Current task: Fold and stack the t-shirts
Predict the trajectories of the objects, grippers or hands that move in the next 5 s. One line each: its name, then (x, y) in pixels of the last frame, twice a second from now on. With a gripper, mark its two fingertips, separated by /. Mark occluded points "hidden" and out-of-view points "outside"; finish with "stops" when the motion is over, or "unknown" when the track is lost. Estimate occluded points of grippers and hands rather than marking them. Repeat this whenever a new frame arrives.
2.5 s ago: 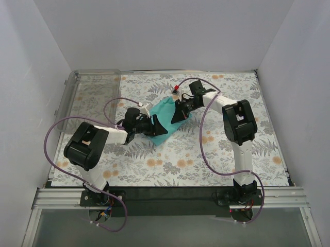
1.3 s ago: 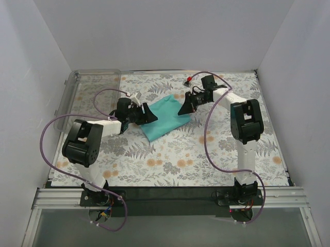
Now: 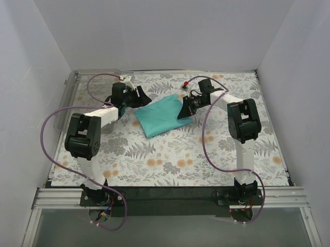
folded teal t-shirt: (163, 116) (163, 116) (163, 116) (163, 116) (163, 116) (163, 116) (173, 115) (184, 114) (198, 112) (218, 108) (225, 107)
robot's left gripper: (144, 101)/(151, 100) (153, 117)/(157, 116) (155, 128)/(159, 126) (154, 130)/(159, 128) (147, 111)/(155, 111) (122, 111)/(137, 113) (119, 124)/(134, 126) (119, 127)/(134, 129) stops
robot's right gripper: (177, 118)/(177, 117) (168, 101)/(169, 101) (167, 99)/(168, 99) (177, 97)/(177, 98) (186, 95)/(189, 97) (189, 121)/(198, 117) (184, 119)/(190, 117) (188, 121)/(188, 121) (229, 114)/(230, 114) (247, 114)/(248, 114) (250, 110)/(257, 108)

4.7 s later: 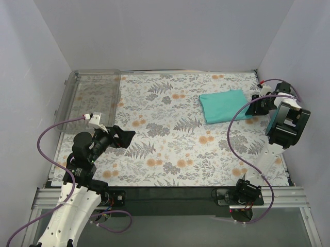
folded teal t-shirt: (225, 107) (225, 107) (225, 107) (225, 107) (226, 107) (226, 107) (227, 107) (230, 105) (232, 104) stops
robot's right gripper: (246, 114)/(252, 114) (247, 103)/(254, 100) (208, 94)/(210, 93) (200, 96)/(202, 95) (199, 96)/(201, 95) (198, 98)/(202, 95) (201, 116)/(203, 113) (205, 110)/(207, 108) (205, 109)/(208, 106) (227, 110)/(233, 107) (233, 122)/(254, 114)

